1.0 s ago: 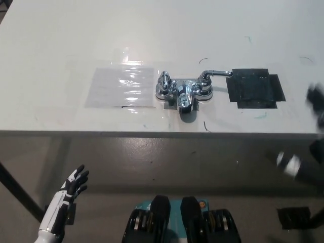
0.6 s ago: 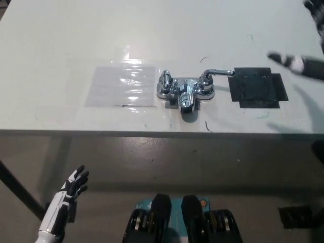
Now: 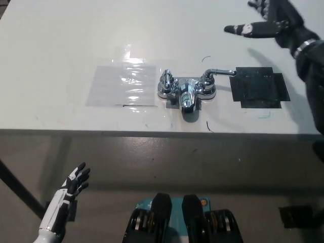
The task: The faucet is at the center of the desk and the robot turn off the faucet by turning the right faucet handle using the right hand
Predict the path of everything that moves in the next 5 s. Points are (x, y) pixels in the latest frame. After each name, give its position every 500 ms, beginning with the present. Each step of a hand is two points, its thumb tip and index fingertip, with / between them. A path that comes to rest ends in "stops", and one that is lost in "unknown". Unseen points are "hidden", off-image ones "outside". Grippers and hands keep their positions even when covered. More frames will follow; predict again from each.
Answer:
right robot hand: (224, 29)/(246, 0) (211, 61)/(229, 22) (206, 73)/(223, 39) (199, 73)/(215, 41) (196, 80)/(212, 46) (193, 87)/(208, 50) (169, 90)/(185, 41) (153, 91)/(168, 34) (177, 83)/(197, 28) (193, 79)/(220, 31) (193, 92)/(217, 52)

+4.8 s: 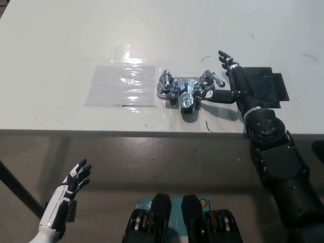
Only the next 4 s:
chrome faucet lever handle: (211, 79) (210, 79) (208, 79) (205, 80) (201, 80) (204, 81) (208, 81) stops
left robot hand: (76, 176)/(86, 159) (76, 175)/(86, 158) (76, 174)/(86, 157) (75, 174)/(86, 156) (75, 174)/(86, 156) (76, 172)/(86, 154) (76, 170)/(86, 152) stops
right robot hand: (194, 93)/(219, 51) (191, 90)/(215, 52) (186, 81)/(211, 47) (179, 81)/(203, 45) (172, 91)/(197, 50) (179, 77)/(211, 33) (214, 37)/(263, 2) (258, 61)/(316, 32) (264, 130)/(323, 81)

